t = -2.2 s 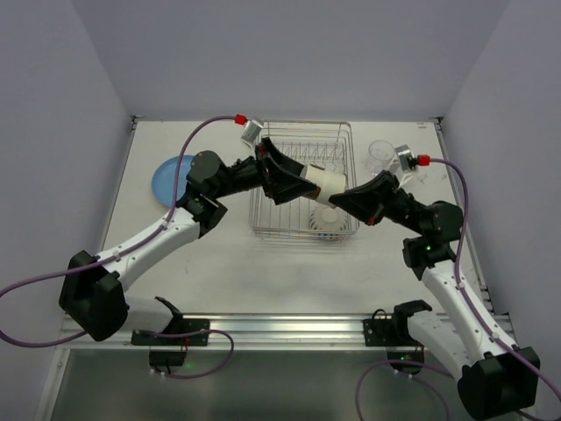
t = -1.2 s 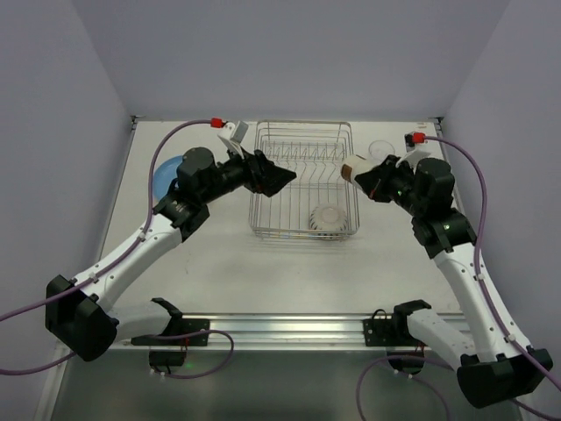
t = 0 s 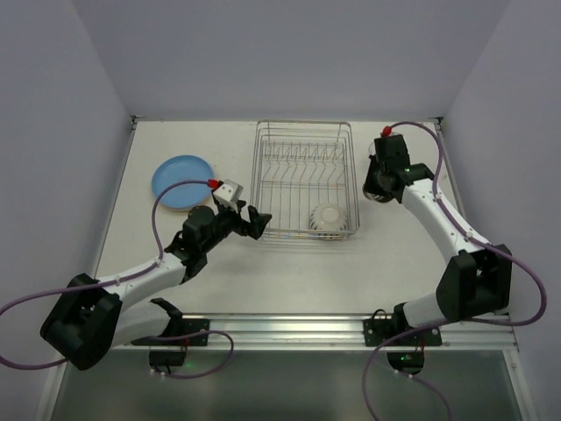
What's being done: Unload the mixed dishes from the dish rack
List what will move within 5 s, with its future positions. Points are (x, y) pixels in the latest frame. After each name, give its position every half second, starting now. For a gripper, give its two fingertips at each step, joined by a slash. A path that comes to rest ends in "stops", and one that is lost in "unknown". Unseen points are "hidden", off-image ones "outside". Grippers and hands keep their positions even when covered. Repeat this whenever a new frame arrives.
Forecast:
white bowl with dark stripes: (328, 219) (328, 219) (328, 219) (328, 219) (328, 219) (328, 219) (328, 219) (328, 219) (325, 220) (321, 219) (315, 217)
robot's right gripper: (370, 187)/(370, 187) (368, 182)/(368, 182) (366, 182)/(366, 182) (363, 183)/(369, 184) (364, 179)/(372, 180) (363, 169)/(375, 171) (336, 188)/(365, 191) (321, 198)/(350, 200) (315, 208)/(344, 208) (310, 214)/(338, 213) (302, 204)/(327, 204)

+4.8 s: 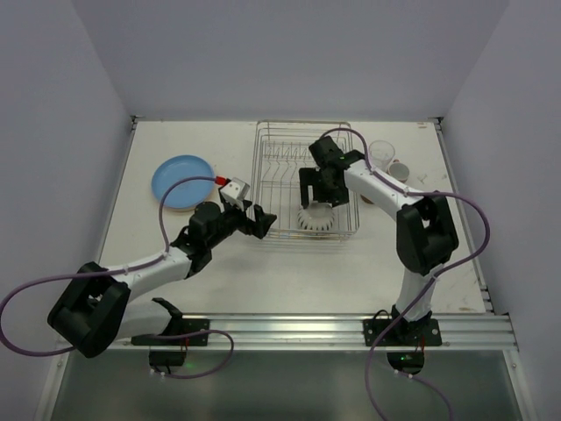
white bowl with dark stripes: (316, 217) (314, 218) (314, 218) (314, 218) (314, 218) (312, 214) (309, 205) stops
robot's left gripper: (253, 204)/(276, 216) (255, 204)/(278, 217) (256, 204)/(279, 218) (256, 204)/(279, 218) (256, 204)/(279, 218) (257, 205)/(279, 218) (257, 205)/(279, 218) (257, 205)/(279, 218) (256, 204)/(279, 217) (267, 177)/(291, 187) (280, 190)/(303, 195)
robot's right gripper: (305, 206)/(331, 206) (300, 201)/(326, 202) (306, 200)/(334, 197) (311, 211)/(338, 207) (310, 219)/(333, 214) (309, 225)/(326, 221) (307, 212)/(321, 210) (308, 199)/(324, 199) (303, 191)/(327, 192) (310, 188)/(332, 194) (302, 192)/(321, 203)

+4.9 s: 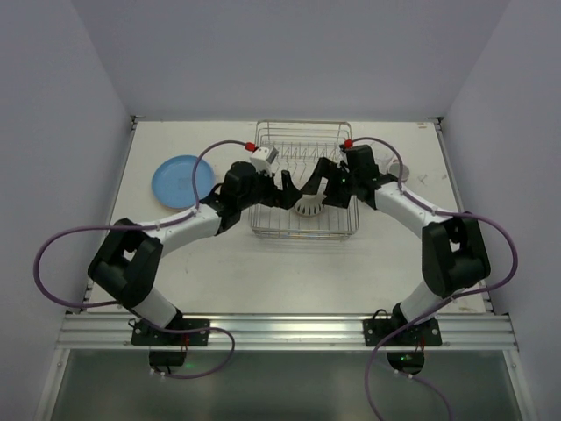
robot's left gripper: (278, 188)/(302, 194) (287, 184)/(307, 184) (291, 190)/(309, 183) (290, 189)/(308, 182) (289, 189)/(307, 183) (287, 188)/(307, 182) (287, 191)/(308, 185) (287, 190)/(309, 186) (288, 186)/(309, 183) (286, 191)/(308, 187) (288, 192)/(310, 188)
robot's right gripper: (302, 191)/(322, 201) (312, 191)/(329, 204) (314, 191)/(330, 206) (307, 185)/(324, 199) (305, 186)/(324, 199) (301, 188)/(318, 201) (303, 192)/(319, 203) (308, 192)/(322, 200) (306, 185)/(323, 194) (304, 189)/(322, 199) (304, 192)/(324, 202)

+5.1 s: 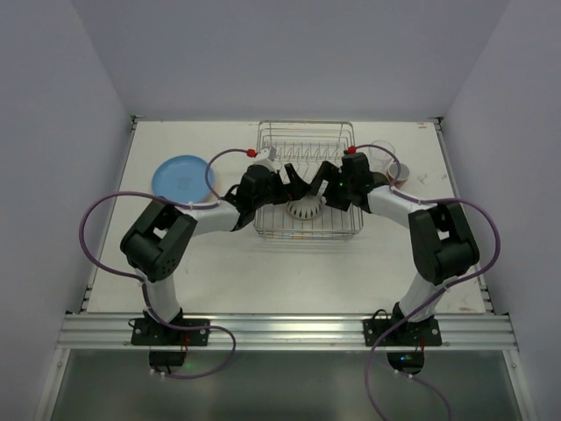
robot's left gripper: (289, 192)/(311, 188) (290, 191)/(312, 186) (291, 191)/(311, 186) (293, 191)/(312, 184) (293, 189)/(312, 182) (294, 176)/(312, 169) (294, 181)/(311, 174) (297, 186)/(313, 179) (306, 180)/(320, 172) (286, 170)/(301, 160) (234, 140)/(251, 129)
robot's right gripper: (305, 192)/(325, 202) (304, 191)/(320, 203) (305, 193)/(320, 205) (307, 197)/(320, 207) (307, 200)/(319, 209) (310, 190)/(323, 194) (314, 188)/(329, 190) (306, 193)/(323, 192) (299, 201)/(317, 196) (305, 200)/(322, 191) (307, 204)/(320, 193)

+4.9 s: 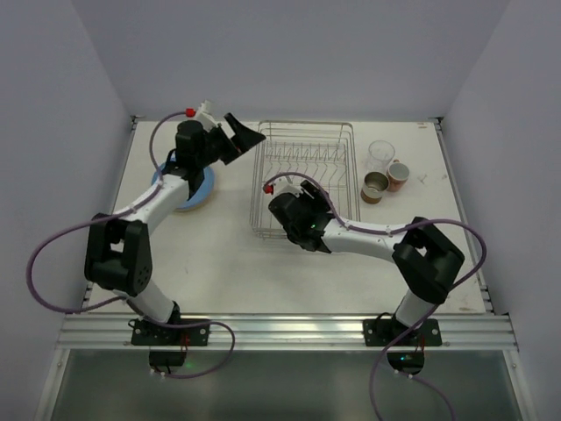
white bowl with dark stripes: hidden hidden hidden (302, 209) (301, 209) hidden hidden hidden hidden (413, 218) (404, 219)
robot's left gripper: (248, 148)/(264, 137) (226, 139)/(243, 128) (227, 142)/(243, 131) (228, 144)/(244, 133) (229, 144)/(245, 133) (229, 144)/(245, 134) (224, 141)/(241, 132) (218, 150)/(236, 141) (214, 166)/(234, 159) (213, 192)/(233, 189) (205, 208)/(227, 207)
robot's right gripper: (310, 203)/(324, 193) (293, 208)/(307, 197) (291, 209)/(306, 196) (277, 214)/(295, 198) (277, 218)/(285, 211) (277, 220)/(285, 213) (286, 219)/(286, 219) (290, 201)/(290, 201) (338, 172)/(338, 172) (391, 196)/(391, 196) (389, 202)/(389, 202)

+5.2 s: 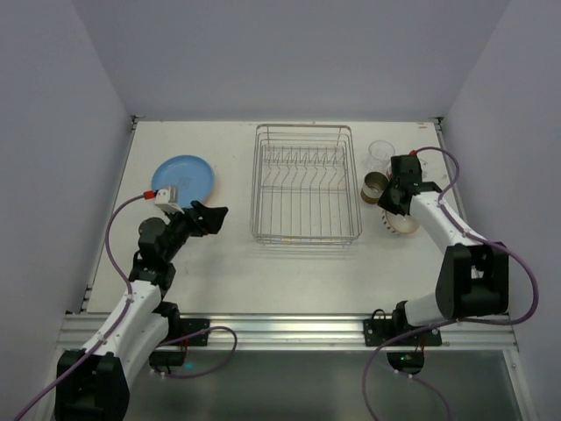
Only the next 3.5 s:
robot's right gripper: (385, 206)/(385, 206) (385, 201)/(385, 201) (384, 204)/(386, 205) (378, 200)/(389, 206) (375, 188)/(394, 199) (369, 195)/(395, 205) (362, 218)/(385, 221) (357, 227)/(378, 231)

